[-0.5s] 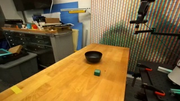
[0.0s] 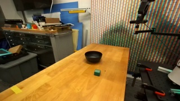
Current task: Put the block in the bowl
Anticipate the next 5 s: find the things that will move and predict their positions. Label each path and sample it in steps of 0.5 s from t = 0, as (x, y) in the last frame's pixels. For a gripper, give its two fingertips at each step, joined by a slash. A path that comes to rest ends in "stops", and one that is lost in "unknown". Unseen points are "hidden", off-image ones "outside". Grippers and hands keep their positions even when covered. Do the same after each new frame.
gripper: (140, 21)/(138, 21) (140, 22)/(137, 22) (132, 24)/(131, 25) (122, 30)/(123, 31) (115, 39)/(117, 43) (112, 51)/(114, 56) (110, 59)/(110, 66) (107, 65)/(108, 73) (104, 67)/(103, 75) (99, 68)/(98, 75) (97, 71)/(96, 74)

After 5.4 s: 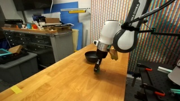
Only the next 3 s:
green block: (97, 70) (92, 58) (92, 53) (96, 53) (96, 56) (94, 57) (94, 57)
gripper: (96, 69)/(95, 72) (92, 58)/(90, 60) (91, 52)/(90, 53) (95, 52)/(94, 54) (96, 55)/(94, 57) (97, 51)/(92, 54) (94, 43)/(90, 46)

